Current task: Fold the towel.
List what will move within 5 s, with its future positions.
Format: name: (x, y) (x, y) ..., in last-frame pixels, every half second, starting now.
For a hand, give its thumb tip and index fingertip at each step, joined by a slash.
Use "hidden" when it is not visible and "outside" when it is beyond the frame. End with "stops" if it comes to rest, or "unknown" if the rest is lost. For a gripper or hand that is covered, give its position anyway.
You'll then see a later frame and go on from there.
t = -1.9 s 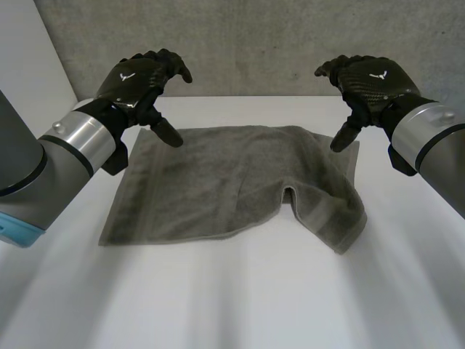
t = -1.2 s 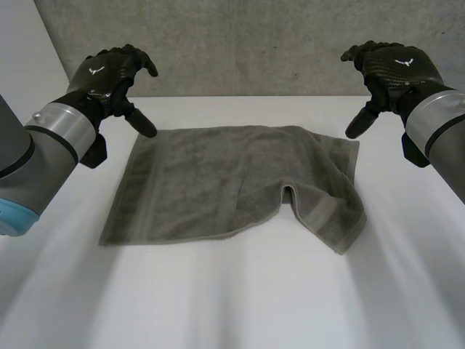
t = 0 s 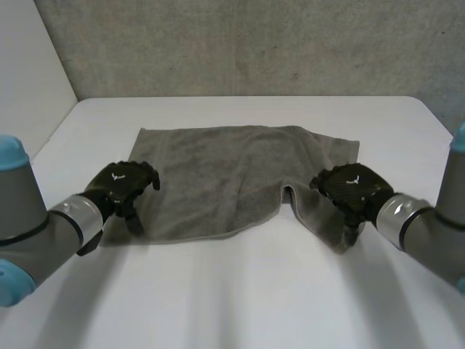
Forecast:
left robot hand: (139, 233)/(157, 188) (145, 244)/(159, 198) (145, 254)/(161, 208) (129, 242)/(144, 204) (122, 244)/(143, 209) (126, 249)/(143, 212) (127, 249)/(139, 218) (129, 248)/(141, 218) (133, 248)/(144, 216) (131, 244)/(141, 214) (126, 235)/(136, 217)
right robot hand: (349, 243)/(312, 186) (349, 239)/(328, 210) (361, 204)/(350, 178) (362, 208)/(350, 181) (362, 209)/(350, 182) stops

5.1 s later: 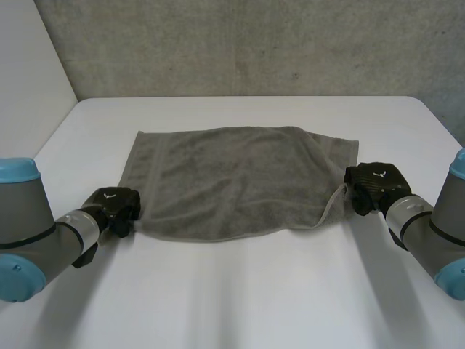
grey towel: (235, 182) (238, 177) (254, 167) (224, 25) (234, 144) (237, 168) (238, 169) (236, 161) (219, 138) (219, 136) (226, 140)
left robot hand: (125, 233)/(135, 218) (116, 199)/(126, 184) (102, 116)/(109, 104) outside (124, 176)/(129, 165) (122, 179)/(127, 168) (120, 180)/(125, 169) (115, 171)/(120, 161) (72, 71)/(79, 56) (76, 76)/(84, 62) (96, 113)/(102, 101)
right robot hand: (360, 211)/(347, 184) (369, 181)/(356, 154) (390, 104)/(373, 79) outside (354, 201)/(335, 183) (359, 214)/(337, 190) (360, 225)/(341, 196) (368, 198)/(352, 173) (402, 99)/(389, 88) (394, 100)/(380, 88) (374, 130)/(359, 114)

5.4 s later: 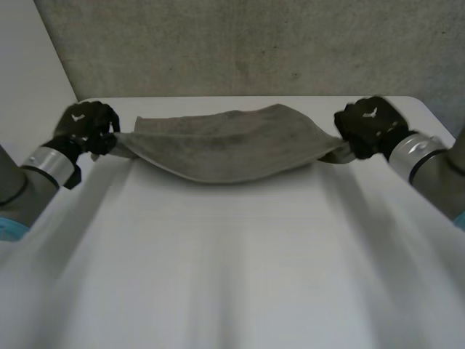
grey towel: (231, 143) (232, 121) (181, 129) (177, 163) (177, 170) (172, 173) (172, 173) (174, 176) (172, 178) (217, 198) (229, 205)
left robot hand: (111, 142)/(117, 132) (56, 47)/(63, 31) outside (104, 99)/(112, 87) (93, 105)/(100, 92) (83, 116)/(90, 101) (84, 110)/(92, 95) (91, 119)/(97, 105) (94, 126)/(100, 113) (119, 141)/(127, 127) (126, 145)/(134, 131)
right robot hand: (357, 153)/(342, 135) (447, 53)/(434, 44) outside (331, 200)/(307, 148) (276, 185)/(261, 133) (248, 192)/(240, 167) (252, 158)/(244, 153) (243, 250)/(216, 196) (242, 220)/(228, 197) (340, 234)/(319, 213) (333, 216)/(305, 170)

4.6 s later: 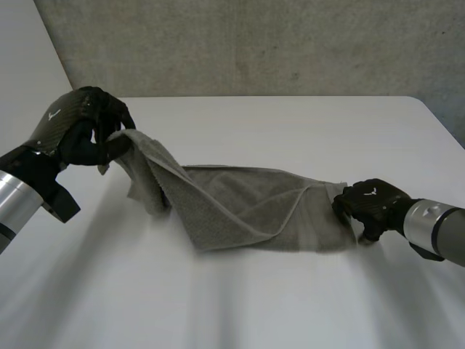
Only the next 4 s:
grey towel: (228, 204) (229, 205) (229, 205) (238, 155) (248, 156) (235, 108) (230, 112) (234, 143) (238, 139)
left robot hand: (126, 144)/(133, 130) (126, 145)/(134, 132) (122, 143)/(129, 131) (87, 78)/(94, 63) (80, 117)/(88, 102) outside (120, 134)/(124, 121) (109, 113)/(114, 100) (90, 79)/(96, 65)
right robot hand: (365, 239)/(341, 217) (325, 210)/(296, 159) (313, 192)/(296, 170) (367, 90)/(356, 80) (398, 95)/(380, 80) outside (346, 140)/(329, 119) (361, 119)/(345, 97) (387, 85)/(370, 60)

